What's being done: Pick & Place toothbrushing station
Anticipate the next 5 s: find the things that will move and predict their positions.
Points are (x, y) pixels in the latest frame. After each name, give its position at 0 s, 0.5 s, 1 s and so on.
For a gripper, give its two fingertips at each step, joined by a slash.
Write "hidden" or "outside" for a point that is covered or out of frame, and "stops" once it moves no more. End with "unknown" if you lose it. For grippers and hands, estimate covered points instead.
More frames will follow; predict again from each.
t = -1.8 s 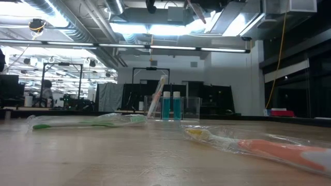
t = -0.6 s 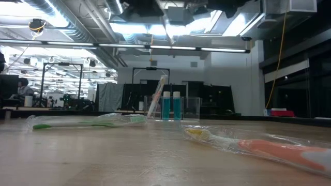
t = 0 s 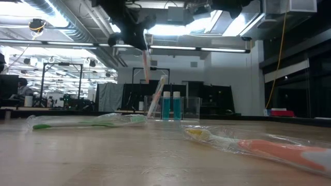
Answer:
wrapped orange toothbrush: (146, 57) (152, 76) (153, 90) (151, 93) (148, 93) (146, 94) stops
robot's left gripper: (145, 50)/(146, 49) (152, 66)/(153, 66) (153, 79)/(154, 79) (150, 82)/(155, 80) (148, 68)/(156, 65) (123, 48)/(131, 46) (117, 44)/(123, 42) (113, 56)/(118, 55) (108, 66)/(116, 66) (114, 80)/(119, 76) (128, 45)/(127, 35)
robot's right gripper: (212, 2)/(210, 8) (211, 1)/(210, 7) (211, 2)/(210, 7) (211, 2)/(210, 7) (211, 1)/(210, 6) (212, 2)/(211, 8) (225, 11)/(222, 18) (232, 13)/(228, 21) (232, 13)/(228, 21) (239, 18)/(235, 27) (245, 8)/(239, 19)

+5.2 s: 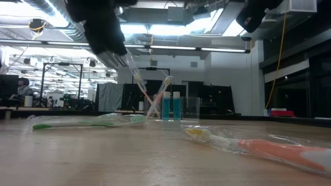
wrapped orange toothbrush: (265, 148) (265, 148) (265, 148) (265, 148) (266, 148) (269, 145) (251, 111) (221, 83) (174, 63) (160, 66) (154, 74)
robot's left gripper: (123, 53)/(120, 41) (154, 95)/(159, 78) (177, 124)/(188, 111) (172, 128)/(183, 116) (174, 130)/(182, 122) (187, 125)/(187, 124) (211, 83)/(211, 83) (179, 41)/(180, 41) (156, 26)/(156, 26) (154, 35)/(154, 35) (154, 43)/(154, 43)
robot's right gripper: (250, 3)/(243, 15) outside/(252, 5) outside outside outside outside outside outside outside outside outside/(217, 1)

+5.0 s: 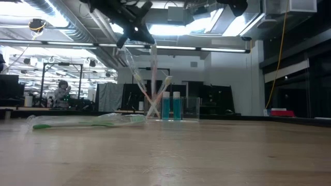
wrapped orange toothbrush: (154, 74) (157, 83) (153, 92) stops
wrapped green toothbrush: (87, 122) (87, 122) (87, 122) (87, 122) (87, 122) (87, 122) (87, 122) (87, 122) (87, 122) (88, 122) (95, 119)
robot's left gripper: (154, 43)/(154, 43) (156, 53)/(156, 52) (153, 56)/(156, 53) (147, 42)/(152, 38) (133, 22)/(136, 20) (120, 20)/(121, 15) (105, 59)/(107, 55) (100, 95)/(104, 92) (80, 100)/(80, 98) (66, 123)/(64, 121) (67, 128)/(67, 127)
robot's right gripper: outside/(217, 1) outside/(217, 1) outside/(217, 1) outside/(217, 1) outside/(214, 5) (257, 18)/(252, 27) (270, 11)/(263, 22) (263, 6)/(257, 17) (253, 4)/(247, 15) (245, 4)/(241, 14) (244, 6)/(239, 15)

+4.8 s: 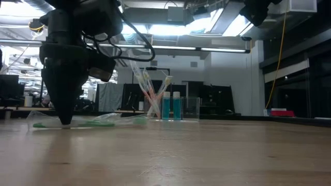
wrapped green toothbrush: (88, 122) (103, 116) (156, 37) hidden hidden hidden hidden (188, 7) (198, 4) (191, 31) (185, 62)
robot's left gripper: (65, 128)/(65, 126) (74, 124)/(74, 124) (139, 55)/(139, 54) outside outside outside outside outside (144, 25)/(145, 21) (129, 22)/(130, 20) (130, 26)/(132, 24)
robot's right gripper: (245, 5)/(240, 14) (242, 5)/(238, 14) outside outside outside outside outside outside outside (188, 22)/(188, 24) (181, 51)/(181, 51)

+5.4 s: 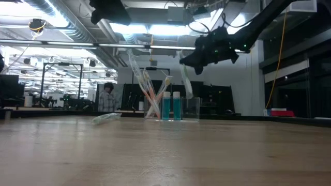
wrapped orange toothbrush: (145, 94) (152, 94) stops
wrapped orange toothbrush: (152, 94) (157, 94) (159, 94) stops
wrapped green toothbrush: (185, 76) (190, 96) stops
wrapped green toothbrush: (107, 118) (107, 118) (107, 118) (107, 118) (107, 118) (107, 118) (110, 102) (116, 76) (121, 51) hidden hidden
wrapped orange toothbrush: (158, 97) (163, 97) (166, 98) stops
clear plastic organizer: (172, 108) (177, 108) (179, 108) stops
blue mouthwash bottle: (166, 106) (171, 106) (174, 106) stops
blue mouthwash bottle: (177, 106) (179, 106) (183, 106) stops
robot's left gripper: (130, 25)/(131, 23) (127, 22)/(127, 21) (125, 22)/(126, 21) (117, 33)/(117, 32) (78, 71)/(80, 71) (94, 100)/(103, 96) (93, 123)/(106, 118) (109, 115)/(110, 115) (121, 74)/(121, 74) outside outside
robot's right gripper: (179, 61)/(179, 62) (182, 83)/(182, 83) (182, 73)/(182, 80) (185, 54)/(184, 64) (191, 21)/(189, 34) outside/(199, 16) outside/(199, 12) outside/(199, 11) outside outside outside

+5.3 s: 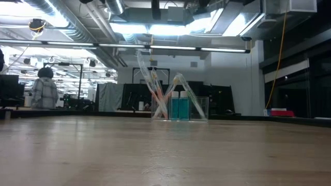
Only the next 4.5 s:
wrapped green toothbrush: hidden hidden hidden hidden hidden (193, 11) (199, 34) (199, 61) (195, 86) (196, 94)
robot's left gripper: outside outside outside outside outside (152, 9)/(155, 3) (123, 16)/(124, 15) (121, 29)/(121, 29) (118, 30)/(118, 30) (118, 30)/(118, 30)
robot's right gripper: outside outside outside outside outside outside (193, 27)/(193, 28) (193, 53)/(193, 54) (191, 71)/(192, 71) (190, 75)/(193, 80)

